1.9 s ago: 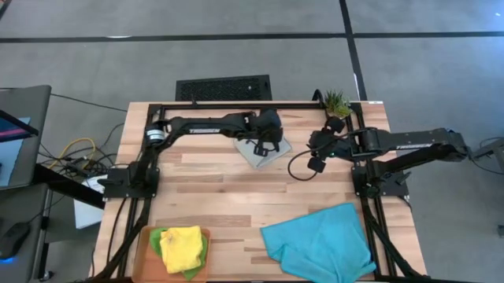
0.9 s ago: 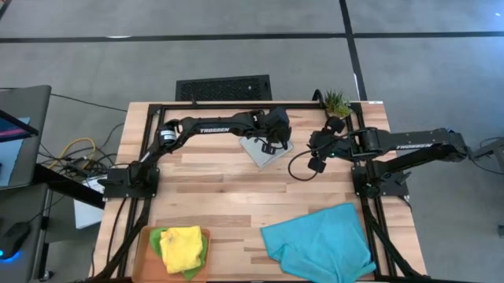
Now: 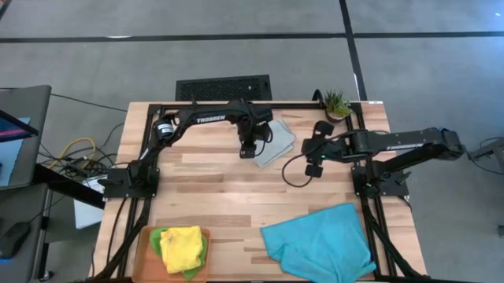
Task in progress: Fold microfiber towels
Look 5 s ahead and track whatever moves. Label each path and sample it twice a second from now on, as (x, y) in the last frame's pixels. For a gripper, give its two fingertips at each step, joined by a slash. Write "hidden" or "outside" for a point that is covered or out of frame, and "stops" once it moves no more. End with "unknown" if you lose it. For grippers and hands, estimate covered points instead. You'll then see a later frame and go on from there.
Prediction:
grey microfiber towel: (269, 141) (269, 141) (269, 141) (269, 141) (269, 141) (269, 141) (266, 141) (255, 145) (238, 158) (224, 180) (213, 205)
robot's left gripper: (252, 148)/(252, 154) (239, 152)/(239, 158) (232, 139)/(232, 146) (243, 143)/(242, 150) (248, 145)/(247, 151) (249, 146)/(248, 152) (248, 150)/(248, 150) (238, 146)/(238, 147) (227, 153)/(227, 153) (212, 172)/(212, 172) (207, 193)/(207, 193)

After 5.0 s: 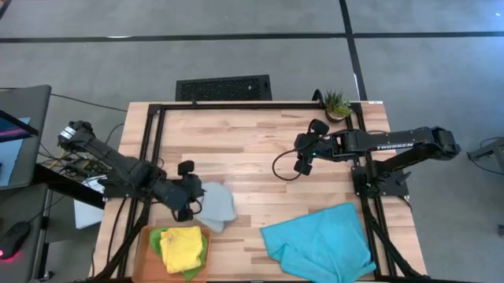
grey microfiber towel: (213, 205) (207, 223) (201, 237) (195, 239) (190, 242) (185, 244) stops
robot's left gripper: (207, 193)/(207, 193) (204, 216)/(204, 216) (196, 235)/(196, 235) (178, 238)/(178, 238) (169, 245)/(169, 245) (156, 256)/(156, 256) (157, 257)/(157, 257) (155, 253)/(157, 255) (150, 253)/(152, 261) (162, 235)/(165, 244) (198, 211)/(200, 220)
robot's right gripper: (294, 149)/(298, 140) (294, 149)/(298, 140) (294, 149)/(298, 140) (294, 149)/(298, 140) (294, 149)/(298, 140) (293, 153)/(296, 143) (282, 174)/(282, 163) (281, 176)/(280, 165) (283, 193)/(280, 182) (287, 206)/(283, 195) (299, 217)/(295, 206)

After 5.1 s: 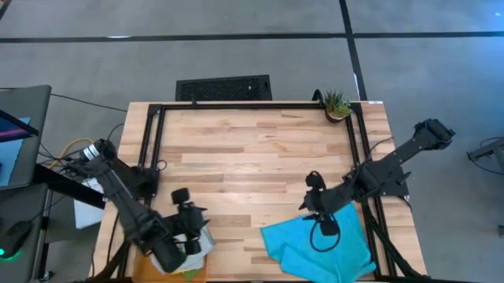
turquoise microfiber towel: (322, 244) (322, 244) (322, 244) (321, 244) (314, 231) (300, 199) (292, 178) stops
robot's left gripper: (206, 210)/(208, 219) (213, 209)/(215, 218) (213, 210)/(215, 219) (212, 211)/(214, 220) (212, 211)/(214, 220) (212, 211)/(213, 220) (212, 210)/(213, 220) (211, 210)/(212, 219) (213, 204)/(215, 212) (240, 201)/(240, 210) (253, 195)/(252, 203)
robot's right gripper: (302, 219)/(299, 208) (322, 224)/(323, 214) (321, 222)/(322, 212) (320, 223)/(321, 213) (309, 205)/(310, 203) (287, 168)/(287, 168) (283, 157)/(284, 155) (282, 159)/(283, 156) (285, 160)/(289, 151) (296, 170)/(299, 158) (304, 189)/(304, 176)

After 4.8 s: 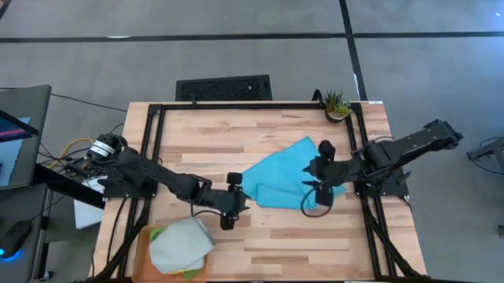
turquoise microfiber towel: (292, 178) (292, 178) (292, 178) (290, 177) (286, 175) (283, 174) (280, 172) (277, 173) (273, 174) (267, 172) (260, 171)
robot's left gripper: (251, 199)/(250, 207) (260, 201)/(258, 208) (262, 199)/(260, 206) (260, 200)/(259, 204) (250, 195)/(250, 195) (251, 191)/(251, 191) (251, 185)/(251, 185) (241, 179)/(241, 179) (236, 175)/(236, 175) (230, 173)/(230, 173) (223, 172)/(223, 172)
robot's right gripper: (302, 182)/(303, 170) (304, 191)/(304, 178) (304, 191)/(304, 178) (305, 190)/(305, 178) (308, 194)/(308, 182) (290, 203)/(290, 191) (287, 202)/(287, 191) (299, 199)/(299, 188) (303, 202)/(304, 192) (311, 202)/(311, 191) (311, 190)/(311, 189)

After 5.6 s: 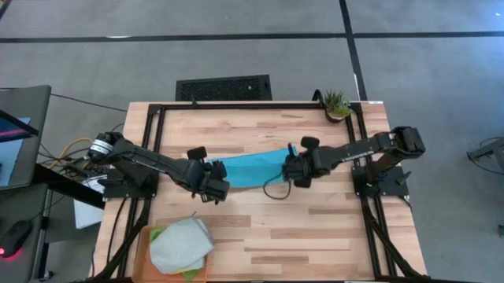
turquoise microfiber towel: (251, 169) (252, 164) (252, 162) (252, 160) (251, 159) (251, 159) (252, 158) (254, 157) (263, 155) (271, 154) (275, 154)
robot's left gripper: (209, 170)/(209, 170) (206, 160)/(206, 161) (205, 152)/(206, 154) (206, 155)/(208, 162) (217, 183)/(217, 190) (216, 181)/(216, 188) (215, 179)/(215, 183) (219, 171)/(219, 171) (245, 157)/(245, 157) (264, 145)/(264, 145) (277, 135)/(277, 135)
robot's right gripper: (301, 159)/(301, 158) (296, 144)/(296, 142) (298, 138)/(299, 135) (297, 138)/(300, 131) (292, 150)/(294, 142) (291, 158)/(292, 149) (291, 158)/(293, 149) (302, 155)/(304, 147) (308, 151)/(311, 143) stops

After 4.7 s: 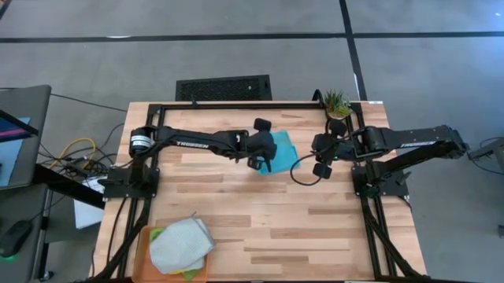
robot's left gripper: (269, 142)/(269, 142) (280, 135)/(280, 135) (283, 139)/(283, 139) (283, 139)/(282, 144) (281, 143)/(280, 150) (256, 157)/(256, 164) (258, 163)/(256, 169) (263, 161)/(260, 167) (262, 160)/(260, 167) (260, 165)/(260, 166) (256, 162)/(256, 162)

